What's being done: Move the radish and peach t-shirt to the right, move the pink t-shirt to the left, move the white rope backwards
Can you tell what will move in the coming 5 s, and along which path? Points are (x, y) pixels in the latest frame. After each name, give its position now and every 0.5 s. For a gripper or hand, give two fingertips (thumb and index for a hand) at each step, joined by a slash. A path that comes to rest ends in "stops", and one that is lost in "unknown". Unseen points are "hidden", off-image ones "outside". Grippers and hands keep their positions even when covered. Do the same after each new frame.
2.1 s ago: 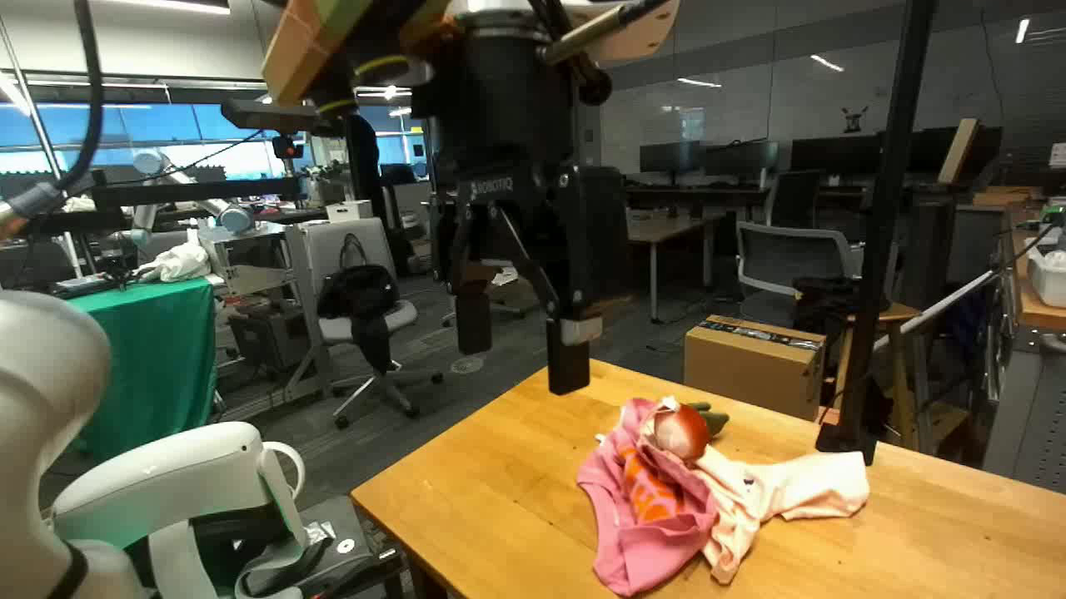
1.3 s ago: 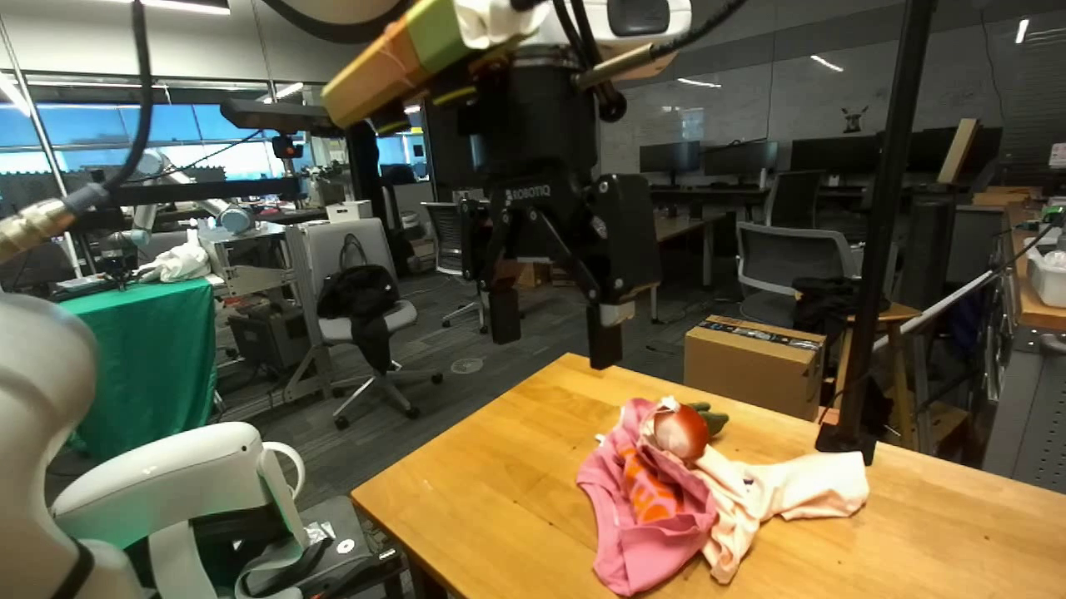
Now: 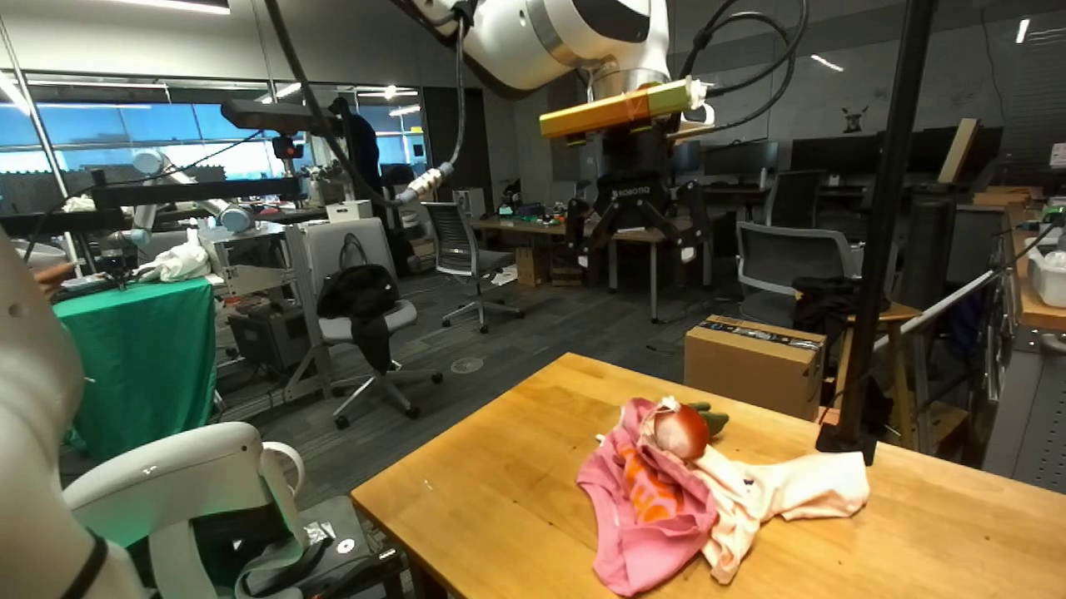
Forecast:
plush radish: (686, 429) (686, 429) (686, 429) (686, 429) (688, 430) (691, 432) (694, 434) (696, 437) (698, 441) (705, 429) (738, 376)
human hand: (62, 265)/(73, 268) (71, 289)/(81, 291) (81, 316)/(89, 326) (92, 338)/(101, 345) (99, 347)/(107, 353) (103, 347)/(110, 357) (107, 346)/(114, 362) outside outside outside outside
gripper: (682, 284)/(602, 289) (692, 306)/(625, 310) (701, 345)/(639, 343) (702, 393)/(642, 383) (704, 408)/(648, 393) (724, 432)/(669, 413) (721, 428)/(668, 409) (717, 437)/(668, 419) (708, 450)/(687, 443) (701, 425)/(692, 424) (735, 371)/(725, 371)

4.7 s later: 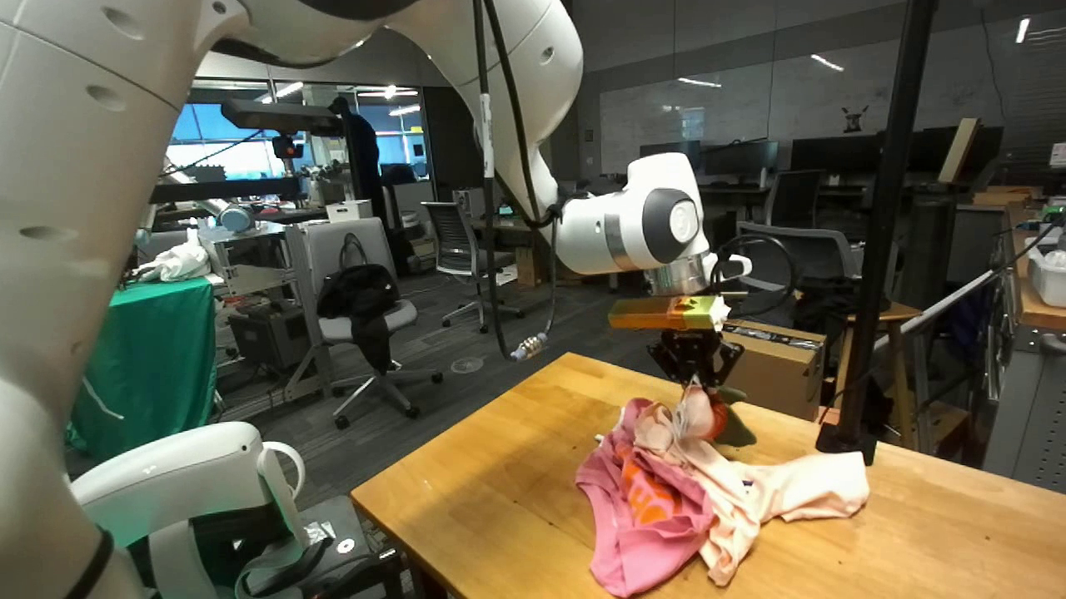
plush radish: (710, 416) (763, 341) (849, 320) (994, 343) hidden hidden hidden hidden hidden hidden hidden
gripper: (710, 407)/(701, 405) (760, 333)/(750, 334) (832, 293)/(819, 296) (989, 324)/(969, 327) outside outside outside outside outside outside (955, 422)/(847, 414)

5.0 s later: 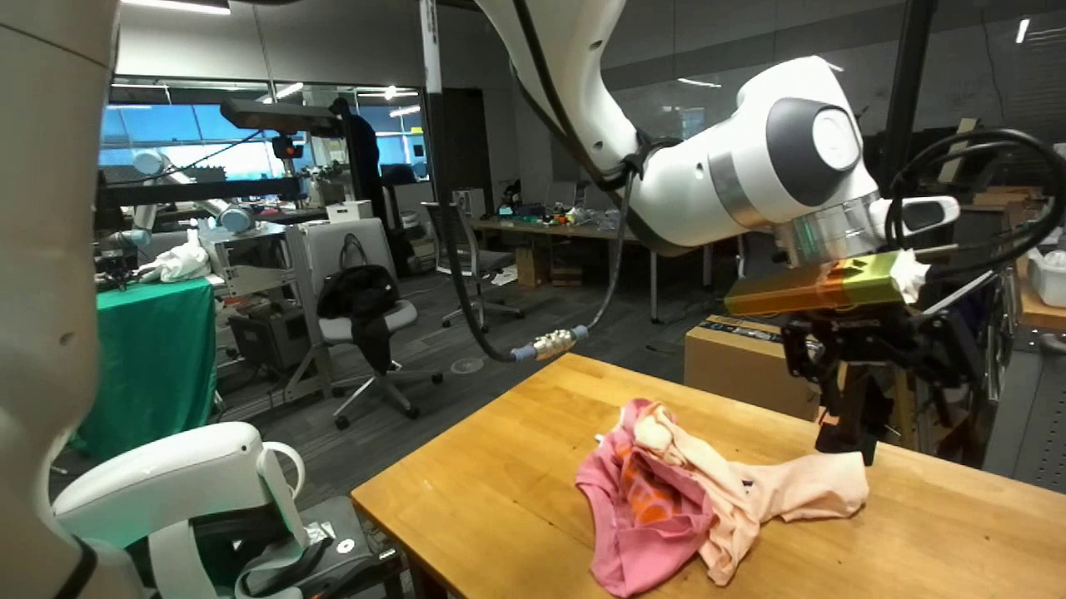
peach t-shirt: (751, 489) (751, 489) (751, 489) (751, 489) (751, 489) (751, 489) (751, 489) (751, 490) (755, 492) (775, 495) (830, 494)
pink t-shirt: (641, 503) (641, 503) (641, 503) (641, 503) (641, 503) (641, 503) (641, 503) (641, 503) (643, 503) (657, 504) (702, 506)
white rope: (675, 486) (675, 486) (675, 486) (675, 486) (675, 486) (675, 486) (675, 486) (675, 486) (675, 486) (683, 488) (698, 492)
human hand: outside outside (103, 338)/(120, 341) (120, 358)/(142, 355) (127, 381)/(151, 376) (126, 396)/(151, 390) (122, 406)/(148, 399) (117, 407)/(140, 397) (113, 401)/(133, 393) outside outside
gripper: (955, 422)/(847, 414) (832, 395)/(750, 390) (788, 382)/(715, 378) (769, 392)/(702, 383) (763, 417)/(699, 402) (755, 448)/(696, 423) (751, 473)/(692, 446) (741, 485)/(683, 460) (739, 485)/(695, 470) (734, 482)/(725, 479) (792, 451)/(788, 451)

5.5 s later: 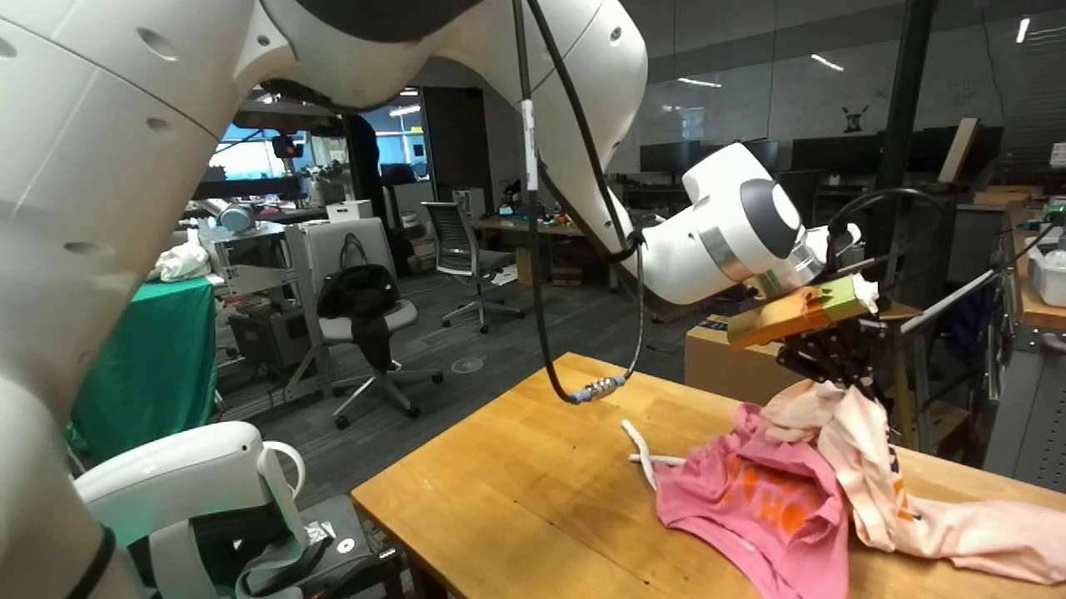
peach t-shirt: (904, 488) (958, 476) (983, 481) (1001, 481) (999, 491) (988, 509) (976, 527) stops
gripper: (871, 398)/(867, 399) (971, 379)/(966, 381) (1022, 396)/(1017, 396) (1051, 392)/(1046, 392) (1028, 402)/(1018, 400) (972, 431)/(915, 422) (883, 440)/(806, 426) (799, 454)/(731, 433) (748, 472)/(685, 444) (763, 504)/(697, 465) (759, 533)/(692, 489)

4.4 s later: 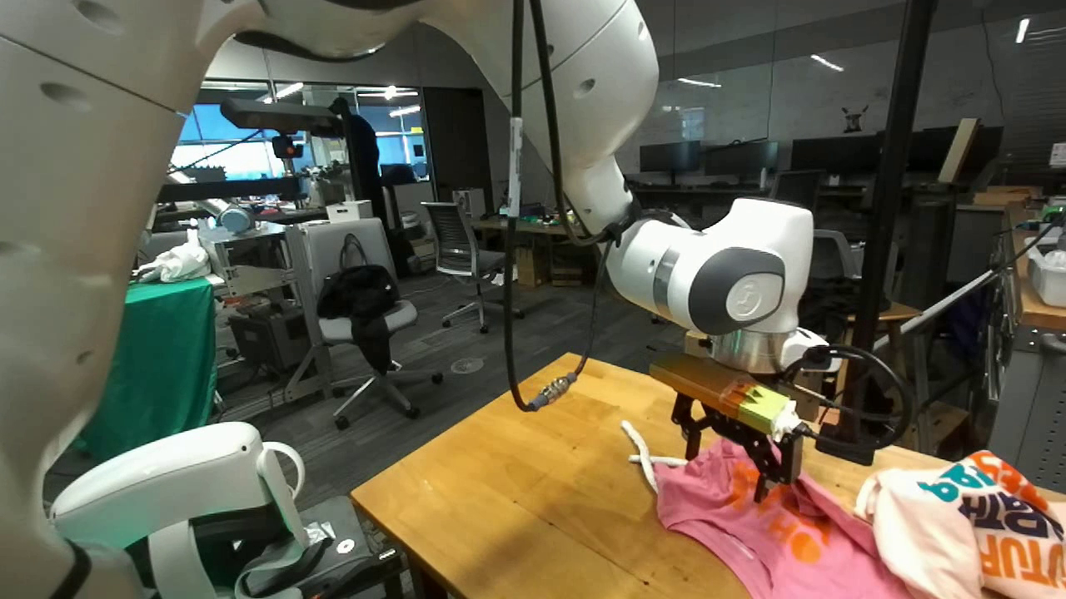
gripper: (759, 497)/(694, 460) (761, 529)/(695, 485) (758, 552)/(691, 504) (774, 575)/(703, 525) outside/(698, 548) outside/(701, 563) outside/(726, 569) outside/(753, 553) outside/(772, 563) outside/(774, 576) outside

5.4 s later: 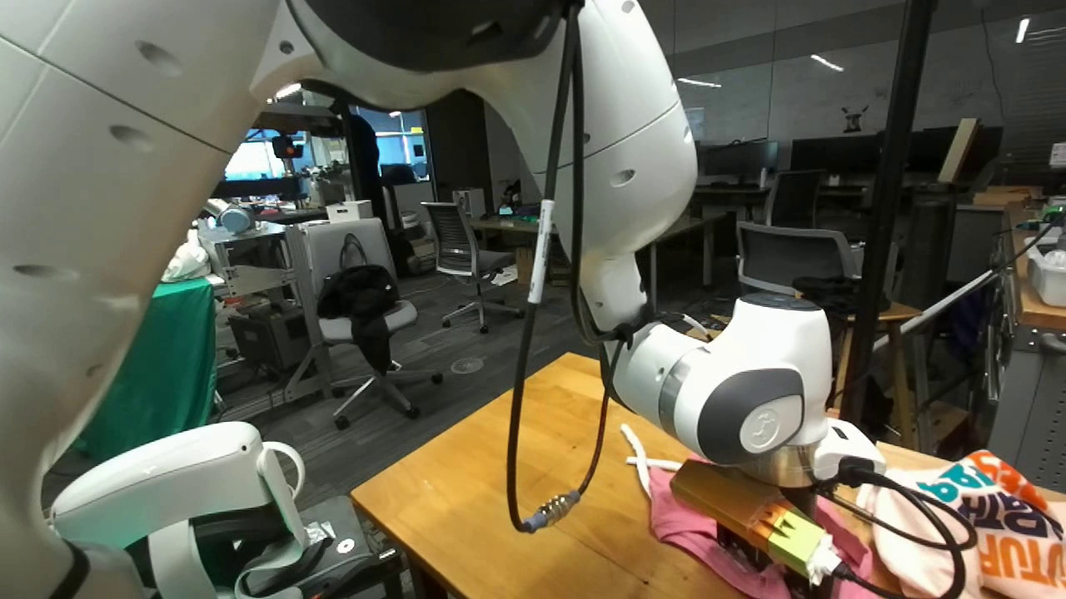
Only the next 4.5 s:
pink t-shirt: (760, 526) (737, 495) (714, 463) (688, 434) (621, 436) (575, 436) (523, 431) (499, 430) (478, 433) (475, 442)
white rope: (710, 499) (709, 499) (708, 499) (708, 499) (702, 499) (686, 501) (671, 501) stops
gripper: (774, 595)/(774, 595) (766, 508)/(766, 508) (741, 422)/(741, 422) (647, 370)/(646, 370) (581, 358)/(580, 358) (527, 359)/(526, 359) (478, 351)/(478, 350) (450, 352)/(450, 352) (425, 358)/(425, 357) (420, 369)/(416, 364)

